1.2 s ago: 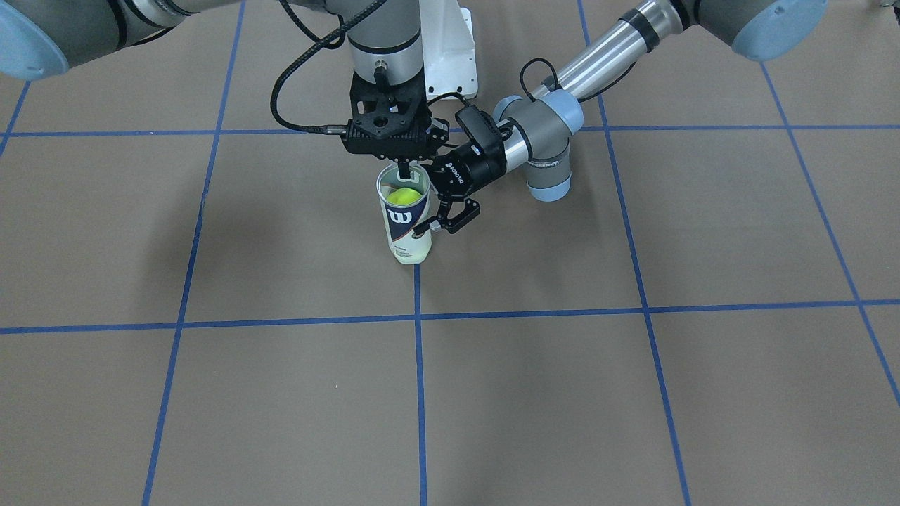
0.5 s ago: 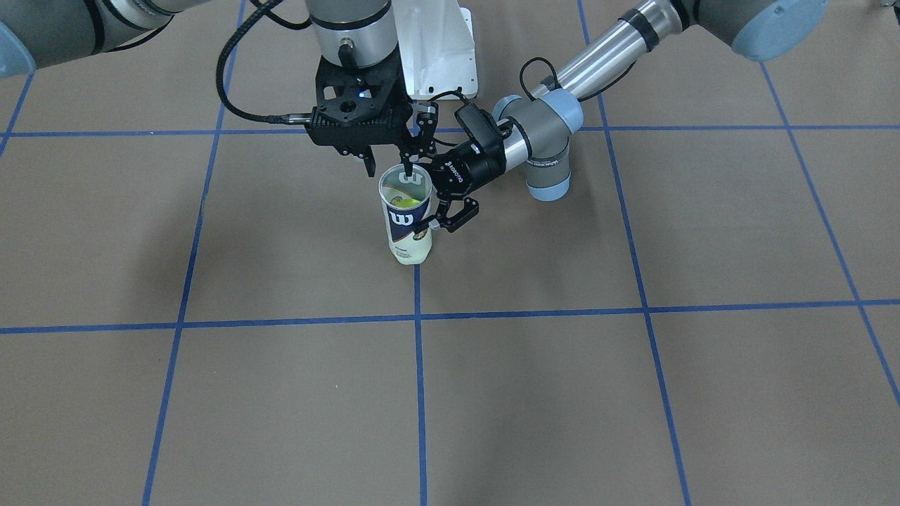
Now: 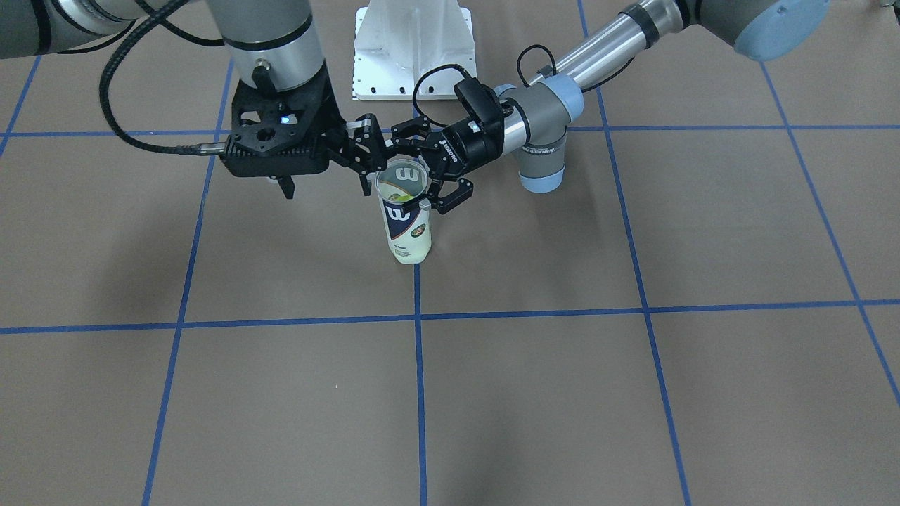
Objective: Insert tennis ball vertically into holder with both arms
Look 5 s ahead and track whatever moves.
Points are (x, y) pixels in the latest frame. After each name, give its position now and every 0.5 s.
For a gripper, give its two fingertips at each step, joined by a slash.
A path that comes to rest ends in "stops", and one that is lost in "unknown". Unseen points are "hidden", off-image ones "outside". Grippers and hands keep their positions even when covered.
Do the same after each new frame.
robot's left gripper: (401, 208)/(374, 164) (403, 198)/(373, 151) (489, 230)/(450, 187) (624, 266)/(572, 231) (740, 282)/(680, 254) (870, 295)/(802, 269) outside/(860, 236) outside outside outside outside
robot's right gripper: (359, 201)/(289, 203) (262, 238)/(187, 245) (105, 261)/(24, 273) outside outside outside stops

